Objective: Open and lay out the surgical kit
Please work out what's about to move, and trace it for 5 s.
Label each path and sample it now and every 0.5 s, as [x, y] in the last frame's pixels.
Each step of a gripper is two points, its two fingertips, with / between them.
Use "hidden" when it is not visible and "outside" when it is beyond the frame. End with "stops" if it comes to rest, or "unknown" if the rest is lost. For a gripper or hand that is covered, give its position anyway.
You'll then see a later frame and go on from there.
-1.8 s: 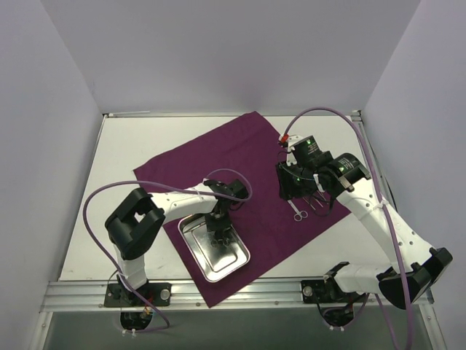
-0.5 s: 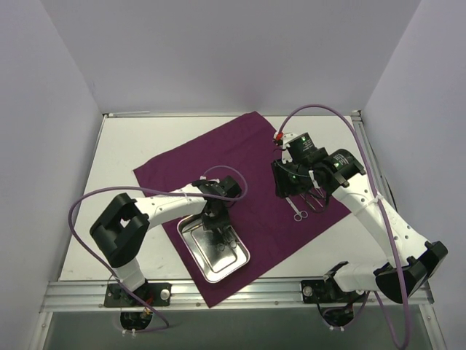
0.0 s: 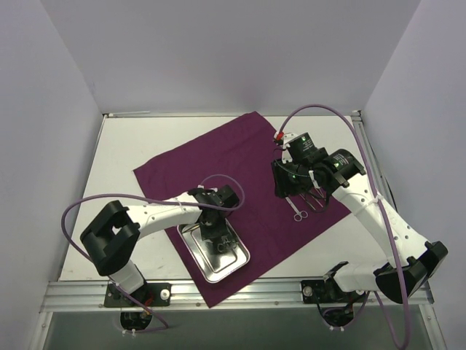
steel ring-handled forceps: [222, 236] [221, 237] [221, 238] [217, 239] [214, 231] [221, 212] [226, 199] [225, 204] [225, 205] [230, 194] [231, 195]
left gripper: [210, 240]/[224, 237] [211, 247]/[224, 244] [212, 248]/[222, 246] [211, 247]/[217, 245] [207, 238]/[212, 236] [210, 223]/[213, 219] [213, 209]/[216, 206] [214, 209]/[217, 206] [219, 208]/[222, 205] [232, 211]/[234, 207] [231, 210]/[234, 208]
right gripper: [277, 195]/[286, 196] [277, 196]/[285, 197] [277, 197]/[285, 197] [271, 196]/[280, 197] [252, 197]/[264, 196] [235, 195]/[249, 194] [226, 188]/[240, 188] [222, 190]/[235, 192] [221, 191]/[232, 192] [227, 179]/[237, 180] [229, 183]/[239, 183]

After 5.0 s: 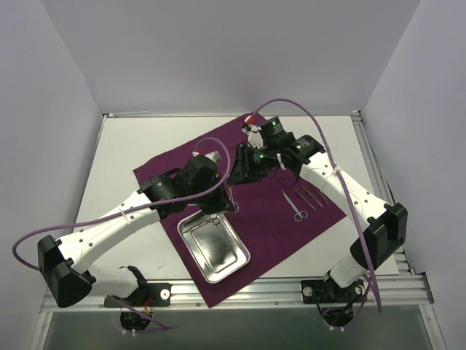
steel ring-handled forceps: [231, 195] [229, 190] [229, 187] [229, 186] [229, 185] [229, 185] [237, 185] [269, 194] [278, 201] [279, 206] [274, 204]
left gripper: [232, 211]/[234, 208] [229, 206]/[232, 203] [229, 205]/[232, 202] [229, 204]/[232, 201] [229, 204]/[232, 201] [229, 202]/[232, 199] [223, 203]/[232, 196] [191, 197]/[206, 189] [183, 194]/[198, 187] [181, 193]/[195, 186] [179, 194]/[193, 186]
right gripper: [229, 182]/[239, 183] [227, 187]/[237, 187] [226, 189]/[235, 189] [225, 188]/[235, 188] [225, 187]/[234, 186] [226, 187]/[232, 187] [236, 188]/[240, 188] [268, 198]/[272, 197] [276, 205]/[281, 203] [277, 210]/[282, 208] [272, 208]/[277, 206]

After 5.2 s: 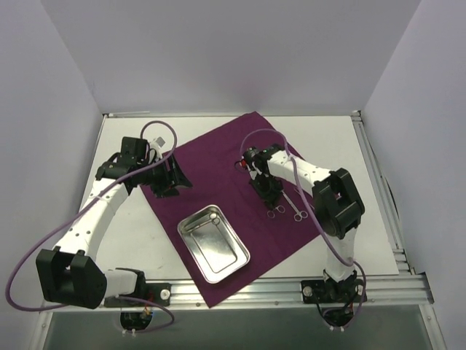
steel ring-handled forceps: [272, 202] [277, 202] [277, 203] [277, 205] [277, 208] [277, 212] [278, 216] [278, 219] stops
left gripper: [179, 194]/[192, 186] [180, 196]/[192, 188] [179, 197]/[192, 189] [179, 198]/[191, 190] [179, 198]/[192, 190] [180, 199]/[192, 191] [180, 199]/[192, 191] [181, 200]/[192, 192] [186, 208]/[200, 203] [192, 218]/[209, 215] [192, 219]/[206, 218]
right gripper: [270, 206]/[275, 204] [275, 206]/[280, 204] [275, 207]/[280, 206] [275, 209]/[280, 208] [275, 212]/[281, 211] [275, 216]/[281, 214] [274, 219]/[281, 218] [274, 223]/[281, 221] [272, 208]/[281, 206] [270, 192]/[281, 191] [285, 194]/[295, 194]

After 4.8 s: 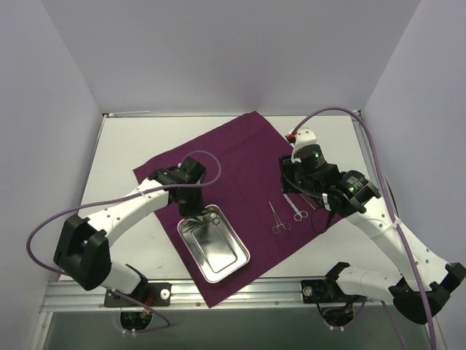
steel ring-handled forceps: [202, 224] [202, 224] [202, 224] [202, 224] [202, 224] [205, 229] [210, 236] stops
left gripper: [189, 218]/[202, 217] [198, 221]/[212, 219] [202, 222]/[216, 219] [205, 222]/[219, 219] [206, 223]/[219, 219] [204, 226]/[217, 223] [199, 233]/[216, 229] [193, 235]/[216, 228] [192, 229]/[211, 222] [188, 232]/[203, 227] [188, 234]/[197, 231]
right gripper: [283, 192]/[293, 192] [289, 198]/[298, 198] [290, 201]/[300, 201] [290, 203]/[300, 203] [290, 203]/[300, 203] [282, 202]/[292, 203] [267, 200]/[277, 203] [255, 198]/[266, 202] [257, 196]/[269, 201] [260, 198]/[272, 202] [263, 201]/[275, 205]

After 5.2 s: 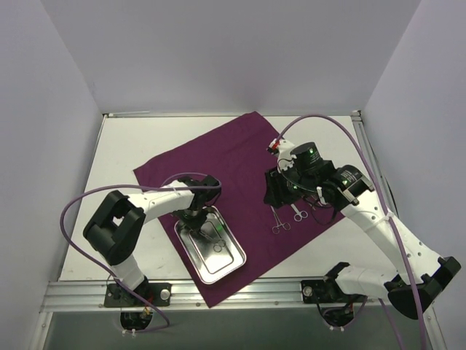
steel ring-handled forceps: [208, 240] [207, 244] [212, 218] [224, 210] [228, 209] [228, 209] [227, 210] [248, 209] [262, 218] [262, 221] [261, 224]
left gripper: [190, 233]/[196, 230] [191, 228]/[197, 227] [199, 206]/[204, 203] [209, 197]/[213, 194] [212, 196]/[215, 193] [212, 197]/[216, 193] [208, 200]/[216, 193] [191, 198]/[210, 178] [183, 197]/[207, 173] [185, 197]/[208, 175] [187, 197]/[209, 176]
right gripper: [264, 203]/[276, 207] [264, 201]/[275, 206] [247, 196]/[260, 201] [225, 206]/[238, 212] [223, 206]/[235, 215] [226, 211]/[235, 219] [230, 214]/[235, 218] [249, 213]/[254, 215] [262, 221]/[266, 220] [262, 225]/[266, 223] [261, 228]/[265, 227]

